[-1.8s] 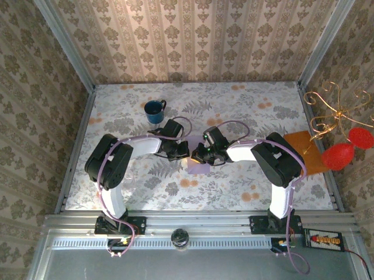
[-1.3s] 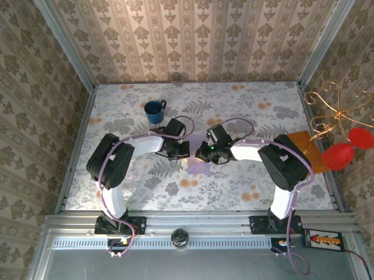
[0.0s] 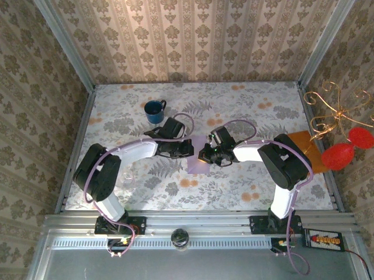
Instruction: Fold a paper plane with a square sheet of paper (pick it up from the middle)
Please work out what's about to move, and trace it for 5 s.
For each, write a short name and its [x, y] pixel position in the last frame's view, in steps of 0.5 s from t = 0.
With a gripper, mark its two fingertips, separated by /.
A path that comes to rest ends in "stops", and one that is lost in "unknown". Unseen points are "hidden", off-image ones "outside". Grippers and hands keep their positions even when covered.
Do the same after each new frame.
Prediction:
robot's left gripper: [193, 153]/[193, 153] [197, 165]/[197, 165] [195, 168]/[195, 168] [195, 168]/[195, 168] [193, 168]/[193, 168] [188, 172]/[188, 172] [188, 168]/[188, 168] stops
robot's right gripper: [200, 158]/[200, 158] [200, 158]/[200, 158] [200, 158]/[200, 158] [200, 159]/[200, 159] [200, 159]/[200, 159] [200, 159]/[200, 159] [200, 159]/[200, 159] [200, 159]/[200, 159] [198, 156]/[201, 157] [195, 163]/[196, 163] [193, 162]/[194, 162]

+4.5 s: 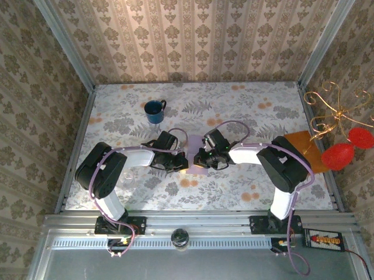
robot's left gripper: [188, 168]/[188, 168] [186, 167]/[186, 167] [187, 161]/[187, 161] [189, 168]/[189, 168] [189, 168]/[189, 168] [188, 167]/[188, 167] [190, 157]/[190, 157] [186, 161]/[186, 161] [186, 162]/[186, 162] [185, 162]/[185, 162] [185, 167]/[185, 167]
robot's right gripper: [195, 163]/[196, 163] [193, 162]/[194, 162] [194, 162]/[194, 162] [194, 161]/[194, 161] [199, 156]/[201, 156] [197, 156]/[199, 156] [198, 156]/[199, 156] [197, 155]/[198, 155] [193, 159]/[193, 159] stops

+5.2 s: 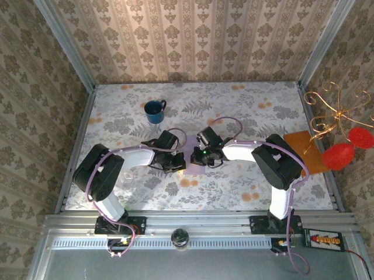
purple sheet of paper: [195, 155] [195, 155] [195, 155] [194, 155] [194, 154] [193, 154] [193, 154] [193, 154] [192, 151] [191, 144] [187, 132]
robot's left gripper: [184, 169]/[184, 169] [184, 169]/[184, 169] [185, 166]/[185, 166] [188, 152]/[191, 151] [186, 157]/[189, 155] [184, 156]/[188, 155] [184, 157]/[188, 155] [184, 157]/[188, 155] [179, 150]/[183, 148] [168, 144]/[177, 136] [179, 138]/[186, 131]
robot's right gripper: [193, 161]/[193, 161] [203, 153]/[203, 153] [211, 143]/[213, 144] [204, 156]/[210, 159] [201, 156]/[206, 160] [199, 156]/[202, 159] [197, 156]/[200, 159] [192, 154]/[195, 156] [195, 157]/[195, 157] [192, 141]/[192, 141] [187, 131]/[187, 131]

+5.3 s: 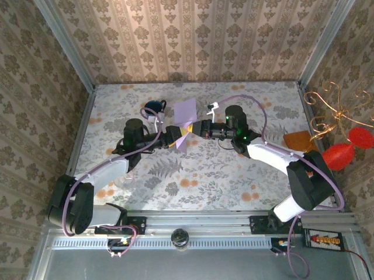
purple sheet of paper: [185, 125] [186, 127] [185, 129] [176, 130] [167, 133] [175, 142] [178, 144] [182, 145] [187, 148] [193, 150] [199, 153]
robot's left gripper: [181, 137]/[186, 132] [181, 135]/[184, 133] [179, 135]/[180, 135] [170, 136]/[171, 136] [166, 140]/[166, 140] [177, 147]/[180, 148] [179, 145]/[189, 146] [141, 147]/[157, 140] [141, 149]/[157, 141] [151, 151]/[166, 142] [166, 152]/[179, 143]
robot's right gripper: [188, 127]/[189, 127] [189, 127]/[189, 128] [189, 127]/[192, 129] [205, 130]/[212, 134] [218, 132]/[227, 136] [233, 133]/[242, 139] [225, 138]/[234, 143] [183, 146]/[190, 148] [180, 151]/[186, 152] [192, 160]/[198, 159] [199, 153]/[206, 154]

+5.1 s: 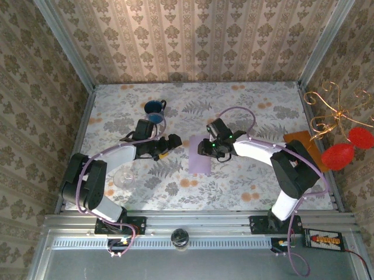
purple sheet of paper: [200, 154] [199, 155] [199, 155] [198, 154] [198, 154] [198, 154] [198, 153] [194, 150] stops
robot's left gripper: [168, 153]/[181, 144] [179, 159]/[188, 153] [184, 163]/[189, 160] [187, 164]/[191, 162] [191, 158]/[194, 156] [191, 155]/[192, 153] [190, 156]/[190, 156] [187, 151]/[187, 151] stops
robot's right gripper: [201, 150]/[207, 151] [204, 152]/[210, 154] [204, 152]/[209, 154] [204, 152]/[209, 154] [204, 152]/[209, 153] [203, 152]/[209, 153] [201, 144]/[210, 147] [199, 149]/[216, 144] [190, 168]/[200, 153] [190, 167]/[196, 155] [191, 164]/[196, 155]

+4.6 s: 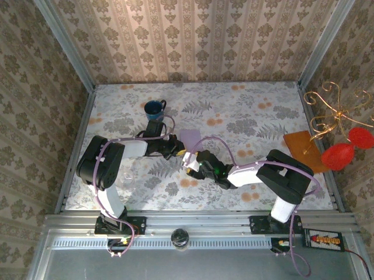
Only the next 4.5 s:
robot's left gripper: [186, 150]/[186, 150] [187, 150]/[187, 150] [187, 151]/[187, 151] [171, 147]/[175, 143] [189, 151]/[192, 150] [190, 153]/[193, 152] [190, 155]/[193, 154] [189, 147]/[191, 146] [190, 151]/[191, 151] [190, 152]/[192, 151]
robot's right gripper: [190, 167]/[196, 155] [191, 162]/[195, 155] [192, 160]/[194, 156] [192, 165]/[192, 165] [193, 171]/[193, 171] [194, 168]/[194, 168] [199, 161]/[199, 161] stops

